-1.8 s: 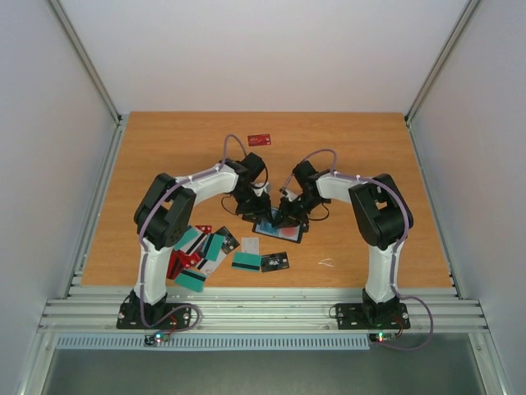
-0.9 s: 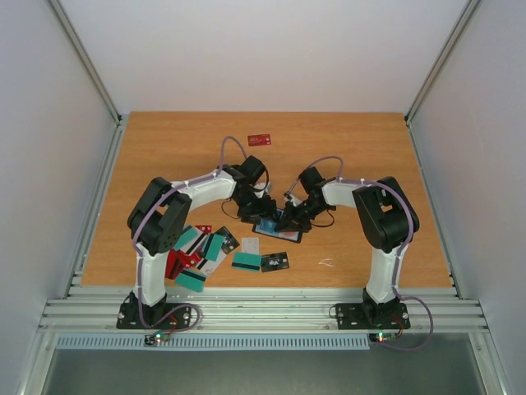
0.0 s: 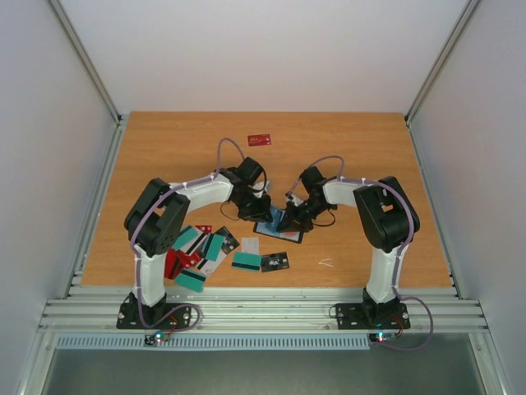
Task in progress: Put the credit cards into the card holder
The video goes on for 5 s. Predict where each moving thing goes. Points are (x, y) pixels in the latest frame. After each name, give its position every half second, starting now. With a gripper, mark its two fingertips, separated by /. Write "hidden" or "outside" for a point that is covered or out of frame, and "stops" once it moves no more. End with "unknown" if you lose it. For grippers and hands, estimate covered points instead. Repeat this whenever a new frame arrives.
black card holder with clear sleeves: (279, 225) (273, 217) stops
black credit card: (275, 262) (275, 262) (275, 262) (275, 262) (275, 262) (275, 262) (275, 262) (275, 262) (275, 263) (273, 267) (269, 274)
robot's left gripper: (271, 222)/(272, 222) (274, 212)/(275, 212) (270, 217)/(274, 219) (282, 220)/(293, 222) (266, 210)/(280, 211) (220, 240)/(236, 243) (197, 252)/(219, 249) (221, 258)/(240, 256) (224, 257)/(242, 255) (231, 257)/(248, 257) (240, 256)/(256, 258)
robot's right gripper: (278, 230)/(278, 230) (296, 212)/(297, 212) (318, 229)/(320, 228) (320, 213)/(323, 213) (317, 204)/(324, 203) (290, 231)/(297, 230) (270, 249)/(277, 245) (275, 253)/(282, 251) (267, 248)/(272, 247) (275, 262)/(279, 261) (272, 270)/(276, 269)

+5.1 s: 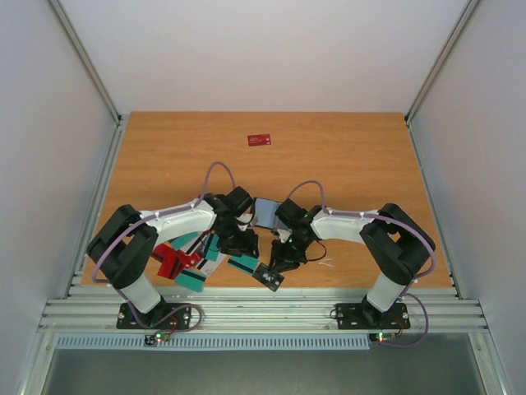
black credit card: (268, 276) (265, 281) (265, 281) (264, 281) (263, 281) (263, 281) (262, 281) (262, 281) (264, 278) (276, 253) (292, 199)
robot's left gripper: (242, 257)/(258, 258) (245, 261)/(260, 263) (250, 264)/(265, 266) (253, 266)/(268, 268) (254, 272)/(268, 276) (255, 274)/(268, 277) (259, 276)/(272, 278) (261, 277)/(273, 278) (261, 276)/(274, 277) (269, 239)/(283, 239) (264, 200)/(277, 193)
robot's right gripper: (271, 272)/(275, 271) (269, 278)/(273, 277) (277, 281)/(286, 278) (280, 294)/(292, 294) (264, 292)/(276, 293) (262, 290)/(272, 292) (265, 291)/(270, 292) (268, 290)/(271, 290) (268, 286)/(268, 286) (279, 263)/(279, 263) (299, 197)/(299, 197)

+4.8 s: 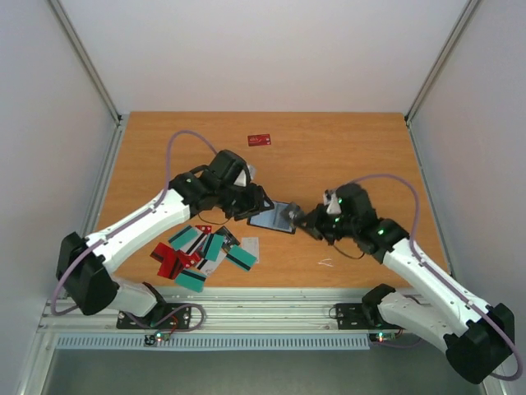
black credit card: (292, 214) (293, 167) (295, 153) (298, 160) (300, 166) (303, 174) (300, 191) (289, 219) (284, 218) (281, 217) (278, 214)
robot's left gripper: (260, 213)/(273, 208) (273, 178)/(282, 169) (291, 158)/(293, 154) (291, 152)/(291, 152) (296, 169)/(296, 169) (300, 173)/(300, 173) (275, 183)/(284, 179) (254, 207)/(262, 207) (254, 205)/(260, 206) (254, 208)/(259, 209) (253, 209)/(258, 210)
robot's right gripper: (295, 223)/(295, 223) (297, 177)/(297, 177) (296, 164)/(296, 164) (304, 160)/(311, 165) (306, 172)/(307, 174) (306, 174)/(306, 174) (308, 194)/(308, 194) (292, 220)/(292, 220) (284, 218)/(284, 218) (281, 218)/(281, 218) (279, 214)/(279, 214)

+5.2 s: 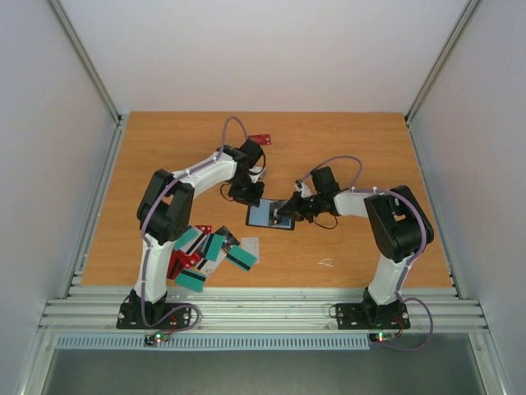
black credit card: (277, 213) (275, 212) (273, 211) (272, 210) (270, 212) (268, 212) (266, 212) (266, 211) (269, 211) (272, 211) (275, 211)
robot's right gripper: (278, 214)/(278, 214) (276, 213)/(276, 213) (274, 211)/(274, 211) (273, 211)/(273, 211) (272, 214)/(272, 214) (268, 213)/(268, 213) (268, 213)/(268, 213) (267, 212)/(268, 212) stops

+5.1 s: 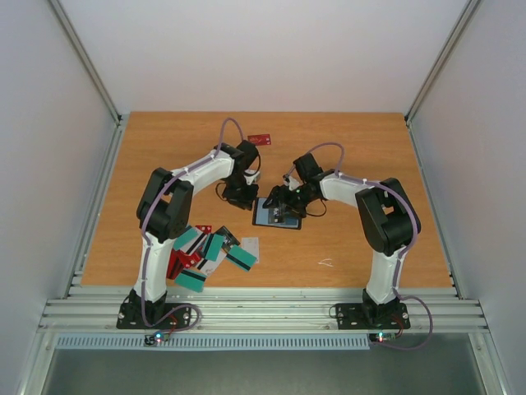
black credit card: (276, 211) (277, 211) (278, 211) (280, 212) (280, 213) (279, 213) (277, 214) (278, 217) (279, 223) stops
robot's left gripper: (246, 209)/(251, 210) (253, 215)/(257, 215) (255, 216)/(259, 216) (254, 215)/(257, 216) (254, 215)/(258, 216) (254, 216)/(258, 216) (253, 214)/(257, 215) (253, 215)/(257, 215) (255, 215)/(259, 215) (256, 215)/(259, 215) (260, 196)/(265, 196)
robot's right gripper: (264, 211)/(279, 212) (263, 211)/(279, 212) (261, 212)/(278, 212) (263, 210)/(286, 207) (268, 213)/(292, 210) (263, 216)/(287, 213) (260, 213)/(283, 211) (260, 217)/(284, 215) (261, 227)/(285, 223) (262, 235)/(285, 233) (255, 237)/(277, 235)

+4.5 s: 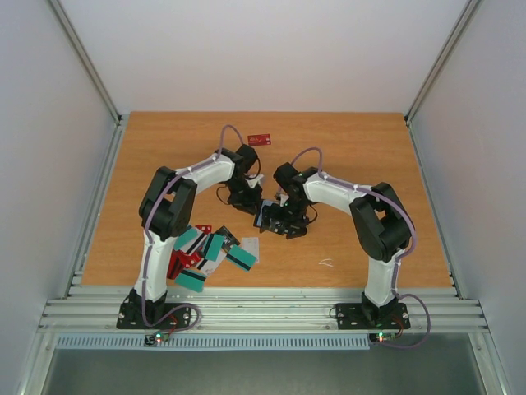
robot's left gripper: (256, 215)/(260, 215) (261, 194)/(267, 194) (270, 196)/(276, 196) (271, 199)/(276, 199) (271, 201)/(276, 200) (267, 195)/(275, 194) (246, 199)/(254, 200) (244, 214)/(252, 214) (249, 216)/(256, 216) stops
robot's right gripper: (261, 236)/(285, 234) (255, 237)/(277, 236) (251, 236)/(274, 234) (251, 230)/(275, 227) (247, 227)/(271, 227) (247, 224)/(268, 224) (263, 221)/(286, 218) (262, 222)/(285, 219) (259, 221)/(282, 219) (255, 222)/(277, 220) (255, 222)/(277, 219)

